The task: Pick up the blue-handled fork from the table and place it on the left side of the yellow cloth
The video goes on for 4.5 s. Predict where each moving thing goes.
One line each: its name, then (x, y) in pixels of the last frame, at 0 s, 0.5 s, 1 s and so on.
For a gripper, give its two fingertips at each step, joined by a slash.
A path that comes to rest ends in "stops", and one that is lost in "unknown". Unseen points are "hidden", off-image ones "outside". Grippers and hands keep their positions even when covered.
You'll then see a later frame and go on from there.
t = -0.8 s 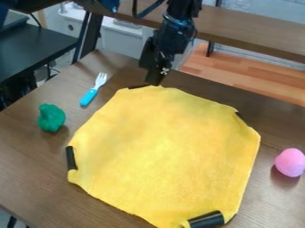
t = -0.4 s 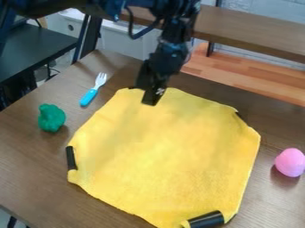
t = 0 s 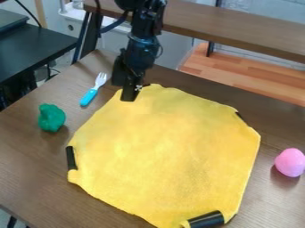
blue-handled fork: (94, 89) (94, 89) (94, 89) (94, 89) (94, 89) (92, 90) (88, 93) (91, 102) (103, 128) (111, 155)
black robot gripper: (118, 85)/(127, 100) (91, 80)/(110, 90) (78, 77)/(101, 85) (81, 82)/(103, 89) (84, 89)/(101, 94) (86, 91)/(95, 94) (83, 93)/(90, 96) (84, 102)/(92, 105) (96, 129)/(105, 132) (94, 147)/(113, 154)

